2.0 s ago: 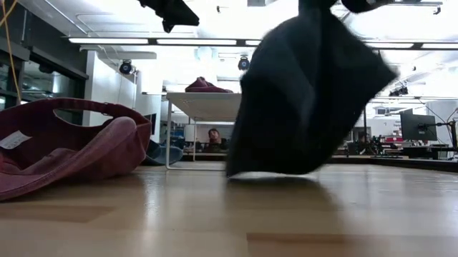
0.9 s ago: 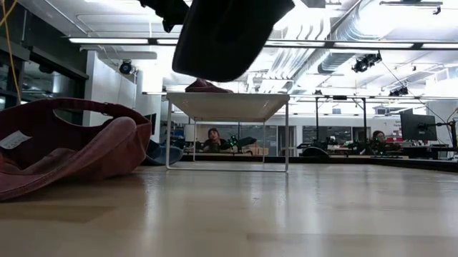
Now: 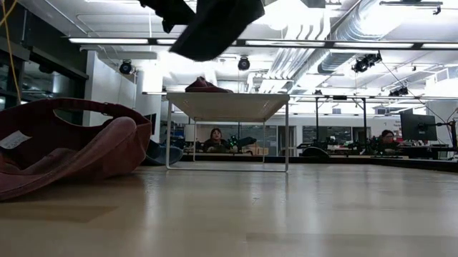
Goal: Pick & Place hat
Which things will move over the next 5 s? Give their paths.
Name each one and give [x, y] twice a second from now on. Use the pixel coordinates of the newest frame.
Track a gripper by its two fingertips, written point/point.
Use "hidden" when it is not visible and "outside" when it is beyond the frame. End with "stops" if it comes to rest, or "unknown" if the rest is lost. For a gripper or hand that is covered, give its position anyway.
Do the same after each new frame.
dark blue baseball cap: [218, 16] [213, 27] [209, 39] [208, 50] [212, 58] [213, 67] [214, 77] [219, 78] [223, 77] stops
robot's left gripper: [199, 24]/[199, 20] [199, 24]/[199, 20] [199, 24]/[199, 20] [199, 24]/[199, 21] [199, 25]/[199, 21] [199, 25]/[199, 21] [199, 23]/[199, 20] [199, 23]/[199, 19] [199, 23]/[199, 19] [197, 40]/[199, 37] [201, 48]/[202, 46]
robot's right gripper: outside outside outside [210, 5]/[209, 6] [214, 22]/[214, 23] [222, 42]/[221, 42] [236, 65]/[235, 65] [252, 75]/[250, 76] [255, 70]/[253, 71] stops

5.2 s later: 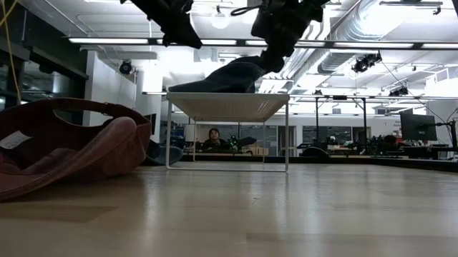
robot's left gripper: [201, 48]/[202, 45] [201, 47]/[202, 45] [198, 49]/[200, 47] [170, 56]/[171, 54] [146, 43]/[147, 41] [133, 33]/[133, 30] [95, 45]/[96, 40] [64, 91]/[68, 87] [63, 121]/[66, 118] [74, 121]/[76, 117] [83, 118]/[84, 113]
robot's right gripper: [260, 69]/[257, 75] [270, 71]/[269, 81] [284, 70]/[286, 80] [289, 81]/[295, 91] [290, 83]/[300, 93] [285, 68]/[297, 80] [277, 44]/[287, 61] [281, 24]/[289, 46] [275, 24]/[286, 45] [274, 22]/[287, 45] [270, 19]/[283, 42]

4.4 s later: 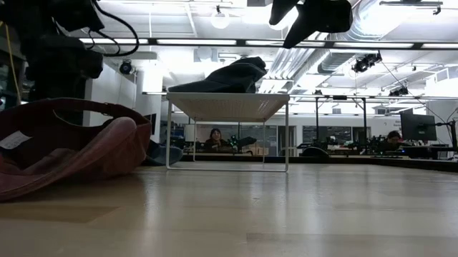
faded red baseball cap: [69, 147] [69, 148] [69, 148] [68, 145] [64, 129] [60, 113] [45, 79] [23, 33] [54, 7] hidden [120, 3]
robot's left gripper: [72, 121]/[74, 118] [81, 119]/[82, 115] [79, 131]/[81, 121] [77, 146]/[79, 139] [76, 143]/[77, 143] [80, 100]/[80, 99] outside outside outside outside outside
robot's right gripper: [275, 23]/[287, 45] [270, 19]/[283, 42] [270, 19]/[282, 42] [270, 19]/[282, 42] [270, 19]/[282, 42] [270, 19]/[281, 42] [258, 5]/[268, 32] outside outside outside outside

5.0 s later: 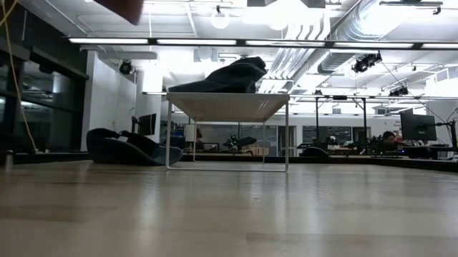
faded red baseball cap: [120, 3] [137, 3] [150, 3] [154, 3] [163, 3] [164, 2] [168, 3] [169, 4] [193, 6] [244, 7] [219, 9]

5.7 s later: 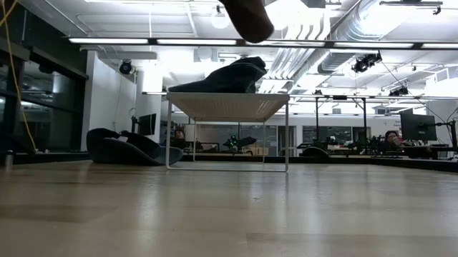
faded red baseball cap: [245, 9] [256, 13] [228, 40] [201, 44] [194, 45] [173, 50] [164, 49] [158, 48] [181, 37] [241, 14] [235, 4]

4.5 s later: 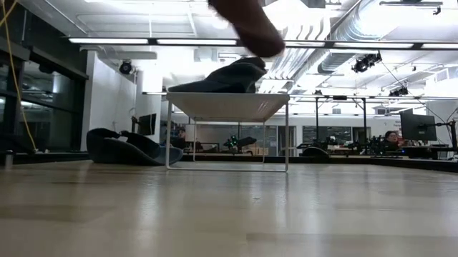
faded red baseball cap: [245, 13] [235, 4] [227, 6] [223, 19] [220, 36] [223, 44] [227, 52] [229, 57] [229, 60] [230, 63] [230, 67]
robot's left gripper: outside outside outside outside [221, 8]/[221, 8] [229, 22]/[229, 22] [231, 28]/[231, 27] [232, 32]/[232, 32] [234, 36]/[234, 36] [235, 43]/[235, 43] [236, 49]/[236, 49]
robot's right gripper: outside outside outside outside outside outside outside outside outside [247, 3]/[257, 8] [248, 17]/[259, 21]

